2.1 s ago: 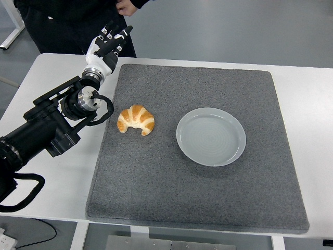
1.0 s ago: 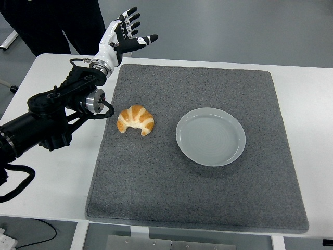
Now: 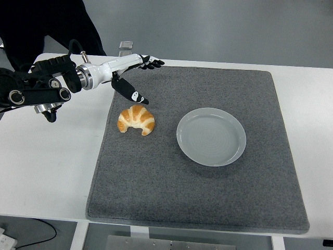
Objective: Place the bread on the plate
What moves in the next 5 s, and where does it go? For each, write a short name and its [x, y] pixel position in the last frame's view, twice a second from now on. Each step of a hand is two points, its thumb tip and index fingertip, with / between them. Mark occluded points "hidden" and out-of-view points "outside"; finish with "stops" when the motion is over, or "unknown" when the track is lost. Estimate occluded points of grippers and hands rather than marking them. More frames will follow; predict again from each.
croissant: [136, 119] [136, 119] [136, 119] [136, 119] [136, 119] [137, 119] [138, 117] [137, 117] [137, 114] [144, 106] [154, 77]
black and white robot hand: [148, 103]/[164, 63] [134, 120]/[156, 85] [133, 126]/[157, 94] [136, 132]/[160, 101] [140, 133]/[163, 104] [143, 130]/[164, 106] [147, 127]/[161, 112] [146, 124]/[157, 116] [147, 122]/[158, 114] [153, 113]/[164, 105] [164, 85]/[177, 76]

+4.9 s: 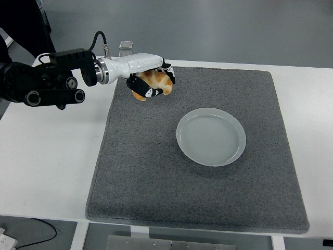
croissant: [152, 84] [162, 52] [195, 47] [219, 76] [221, 102] [218, 122] [210, 132] [205, 135] [206, 134] stops
black and white robot hand: [162, 91]/[174, 83] [172, 60]/[186, 51] [205, 57]/[221, 48] [229, 85]/[246, 79] [230, 111]/[246, 107] [225, 131]/[240, 127] [216, 141]/[230, 137] [212, 144]/[225, 141] [212, 143]/[229, 138] [212, 147]/[245, 125] [236, 123]/[271, 84]

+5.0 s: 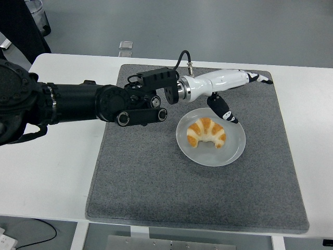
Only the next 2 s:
black and white robot hand: [237, 122]/[272, 82] [207, 36]/[196, 2] [152, 14]/[128, 0] [132, 12]/[112, 11] [133, 19]/[115, 21]

